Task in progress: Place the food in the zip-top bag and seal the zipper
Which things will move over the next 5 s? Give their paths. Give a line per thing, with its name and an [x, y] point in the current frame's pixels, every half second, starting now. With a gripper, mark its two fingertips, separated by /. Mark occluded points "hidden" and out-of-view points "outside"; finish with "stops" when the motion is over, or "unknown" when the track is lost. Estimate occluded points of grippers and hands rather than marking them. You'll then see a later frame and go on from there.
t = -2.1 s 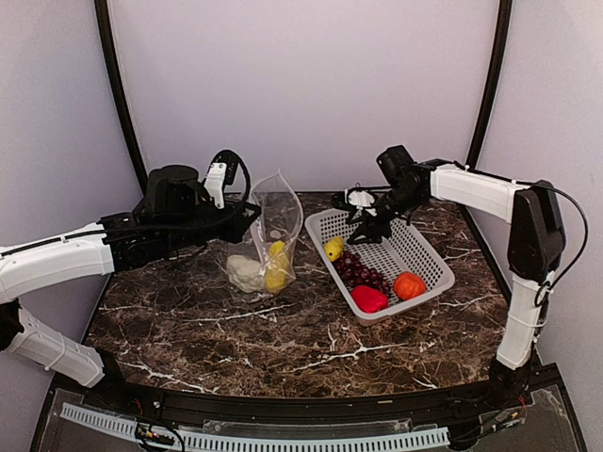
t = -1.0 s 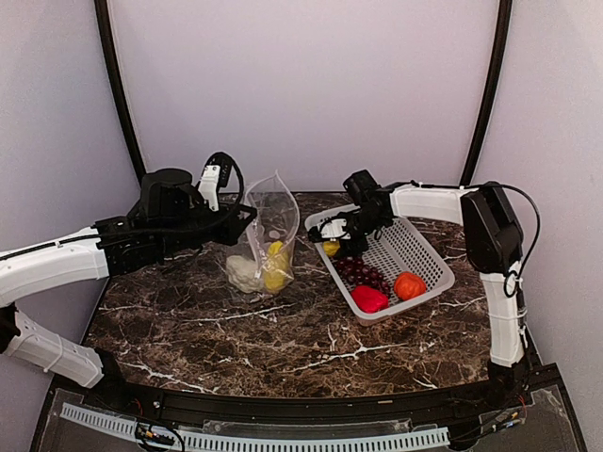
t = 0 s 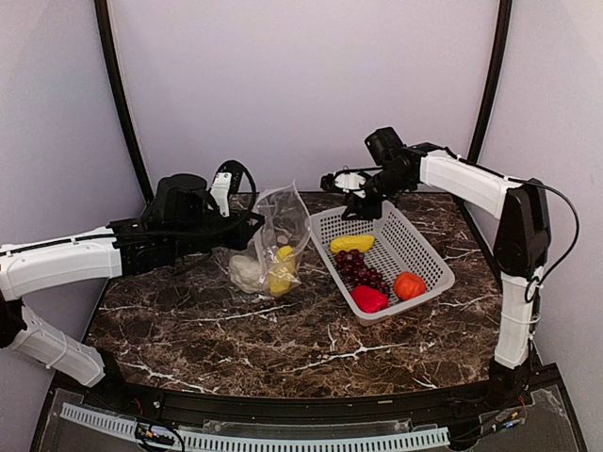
clear zip-top bag: [272, 245] [274, 245] [274, 245] [274, 245] [277, 248] [281, 252] [285, 252] [287, 256] [284, 248] stops
yellow corn cob: [351, 244] [351, 244] [353, 243] [355, 241] [357, 219] [350, 208] [335, 228] [324, 235] [294, 250] stops
robot's left gripper: [262, 219]/[262, 219] [266, 218]/[266, 218] [266, 218]/[266, 218] [266, 218]/[266, 218] [270, 221]/[270, 221] [281, 224]/[281, 224] [297, 219]/[298, 219] [321, 235]/[321, 235] [294, 213]/[294, 213] stops
robot's right gripper: [344, 220]/[345, 207] [360, 237]/[362, 226] [365, 243]/[368, 230] [365, 250]/[367, 241] [375, 219]/[378, 211] [352, 234]/[354, 227] [349, 241]/[354, 238] [331, 240]/[344, 232] [341, 231]/[351, 221] [330, 224]/[343, 213] [328, 211]/[329, 211]

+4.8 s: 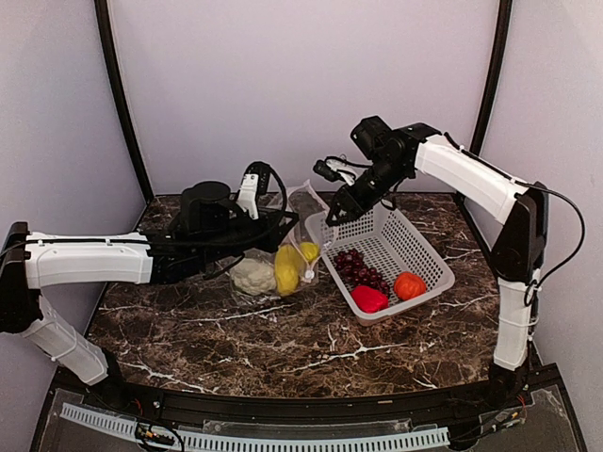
clear zip-top bag: [285, 248] [282, 240] [279, 233] [272, 231] [262, 233] [262, 231] [250, 241] [246, 245] stops
yellow corn cob: [295, 253] [292, 250] [288, 247] [280, 247] [265, 251] [260, 247] [250, 252] stops
white cauliflower: [253, 276] [264, 273] [274, 271] [274, 271] [262, 273] [255, 270] [236, 270] [229, 269] stops
smooth yellow vegetable: [286, 269] [278, 261] [270, 253] [259, 250] [244, 254] [241, 249] [232, 247] stops
robot's left gripper: [296, 217]/[296, 217] [248, 177]/[249, 177] [266, 213]/[266, 213] [241, 192]/[241, 192] [243, 201]/[243, 201] [235, 155]/[235, 155] [244, 206]/[244, 206] [260, 214]/[261, 214] stops
robot's right gripper: [330, 223]/[336, 219] [312, 158]/[312, 158] [290, 194]/[290, 193] [281, 187]/[281, 186] [306, 181]/[314, 168] [364, 215]/[371, 203] [376, 251]/[381, 242] [380, 288]/[386, 278] [377, 300]/[386, 290] [377, 297]/[383, 292] [381, 290]/[387, 285]

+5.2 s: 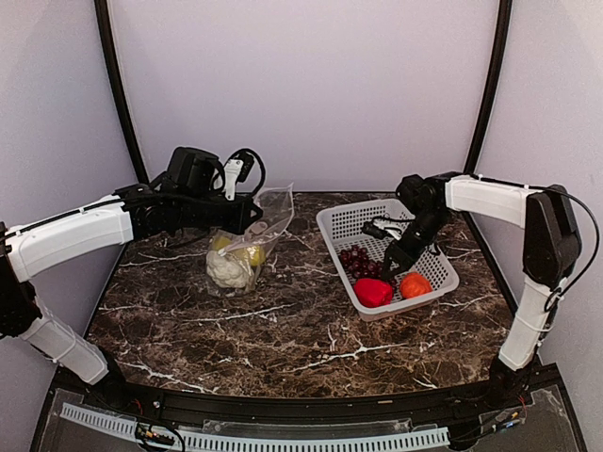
clear zip-top bag: [247, 245] [247, 245] [247, 245] [247, 245] [247, 245] [250, 245] [253, 248] [260, 242] [261, 244] [260, 246] [255, 249]
bunch of dark red grapes: [366, 267] [366, 267] [367, 267] [372, 262] [380, 246] [370, 202] [323, 199] [317, 207] [309, 224] [308, 219] [299, 232]
robot's left gripper: [261, 214]/[261, 214] [262, 214]/[262, 214] [261, 217]/[262, 217] [261, 218]/[261, 218] [263, 219]/[263, 219] [271, 221]/[271, 221] [280, 216]/[280, 216] [278, 205]/[278, 205] [285, 208]/[285, 208] [290, 212]/[291, 212] [290, 212]/[290, 212]
robot's right gripper: [384, 277]/[388, 274] [382, 256]/[390, 250] [365, 267]/[373, 260] [366, 269]/[369, 267] [379, 235]/[380, 234] [373, 188]/[374, 187] [331, 182]/[331, 182] [321, 193]/[321, 193] [312, 210]/[313, 210] [296, 199]/[298, 200] [292, 225]/[295, 226]

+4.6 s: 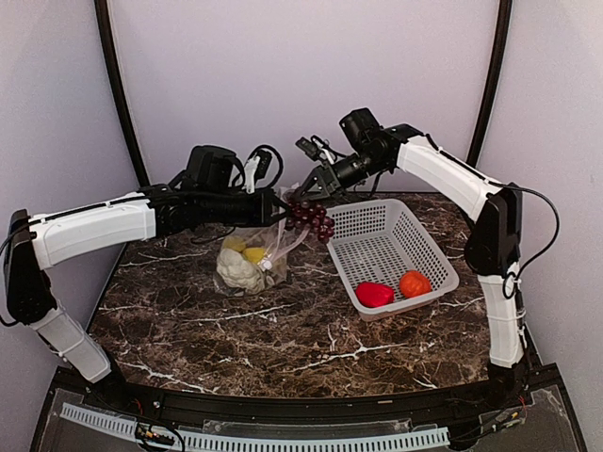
clear zip-top bag: [260, 246] [254, 249] [248, 253] [241, 257] [235, 260] [229, 263] [228, 264] [228, 264] [232, 258] [238, 251] [239, 251]
yellow corn cob: [257, 255] [253, 255] [249, 254] [239, 255] [232, 257] [227, 260] [226, 261] [228, 262] [235, 262] [249, 266] [252, 265]
bunch of dark red grapes: [308, 218] [297, 234] [287, 251] [275, 260] [267, 266] [260, 272] [257, 272] [255, 265] [251, 249] [258, 239] [259, 242]
white cauliflower: [238, 269] [236, 270] [233, 270] [230, 270] [224, 269] [219, 268] [218, 267] [217, 267] [218, 262] [227, 267] [229, 270]
smooth yellow vegetable: [234, 246] [233, 247] [232, 247] [229, 248] [225, 250] [221, 251] [220, 251] [220, 251] [220, 248] [226, 248] [226, 249]
robot's left gripper: [291, 212]/[291, 212] [289, 212]/[289, 212] [280, 217]/[280, 217] [263, 219]/[263, 219] [245, 229]/[245, 228] [242, 231]/[242, 231] [244, 232]/[244, 232] [245, 232]/[245, 232] [247, 225]/[247, 225] [247, 198]/[247, 198] [253, 208]/[253, 208]
robot's right gripper: [295, 201]/[297, 202] [290, 221]/[295, 224] [323, 202]/[327, 202] [303, 267]/[310, 253] [287, 285]/[296, 268] [284, 296]/[290, 279] [280, 290]/[282, 284] [273, 260]/[274, 259] [255, 228]/[255, 227] [257, 216]/[257, 215] [252, 214]/[253, 214]

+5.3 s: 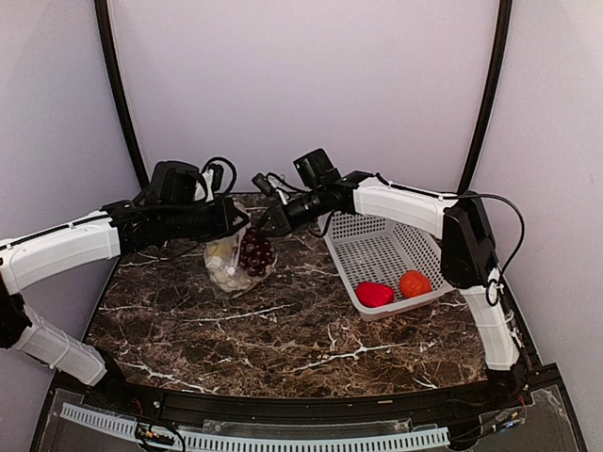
clear zip-top bag: [237, 256] [235, 256] [232, 258] [226, 261] [227, 260] [230, 258] [246, 235] [264, 224] [277, 238] [280, 232] [280, 231]
yellow corn cob: [249, 261] [253, 263] [252, 265] [252, 273] [252, 274] [253, 274] [258, 252] [283, 242] [298, 248] stops
bunch of dark red grapes: [256, 252] [296, 300] [291, 313] [289, 317] stops
white cauliflower: [226, 270] [227, 269] [226, 272] [223, 281] [223, 281] [224, 281] [238, 271] [268, 264] [274, 263] stops
smooth yellow vegetable: [222, 251] [222, 252] [224, 253] [233, 254] [234, 254] [234, 256] [229, 250] [269, 237] [280, 238] stops
robot's left gripper: [247, 219]/[247, 219] [245, 225]/[246, 225] [240, 231]/[240, 231] [220, 237]/[220, 237] [226, 234]/[226, 234] [237, 232]/[237, 232] [239, 216]/[239, 216] [229, 184]/[229, 184] [263, 216]/[263, 216] [267, 197]/[267, 197] [266, 197]/[266, 197]
robot's right gripper: [254, 233]/[257, 232] [287, 238]/[294, 234] [278, 295]/[287, 279] [262, 254]/[275, 241] [257, 255]/[265, 256] [250, 248]/[257, 250] [269, 208]/[269, 208] [283, 181]/[284, 181] [305, 207]/[306, 209] [306, 259]/[305, 239] [298, 319]/[287, 279]

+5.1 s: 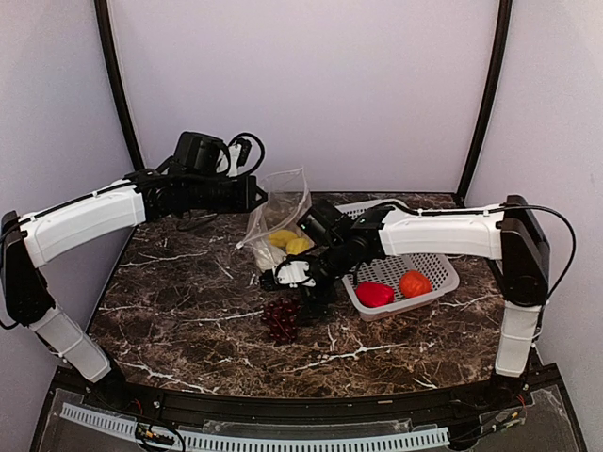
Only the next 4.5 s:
bunch of dark red grapes: [289, 317] [287, 315] [285, 312] [280, 262] [282, 194] [281, 198] [281, 204] [280, 205] [281, 209] [290, 224]
smooth yellow vegetable: [284, 239] [284, 239] [284, 239] [284, 239] [284, 239] [282, 239] [274, 241] [266, 241] stops
robot's left gripper: [266, 198]/[266, 198] [265, 203]/[265, 203] [265, 203]/[265, 203] [263, 202]/[264, 202] [266, 200]/[266, 200] [267, 195]/[267, 195] [265, 192]/[265, 192] [259, 188]/[259, 188] [260, 194]/[260, 194] [261, 195]/[261, 195]
robot's right gripper: [297, 322]/[286, 283] [302, 325]/[293, 296] [295, 302]/[294, 299] [287, 248]/[286, 244] [290, 181]/[290, 177] [285, 181]/[286, 177] [290, 191]/[290, 187] [286, 199]/[289, 187] [281, 207]/[289, 181] [290, 200]/[304, 168]

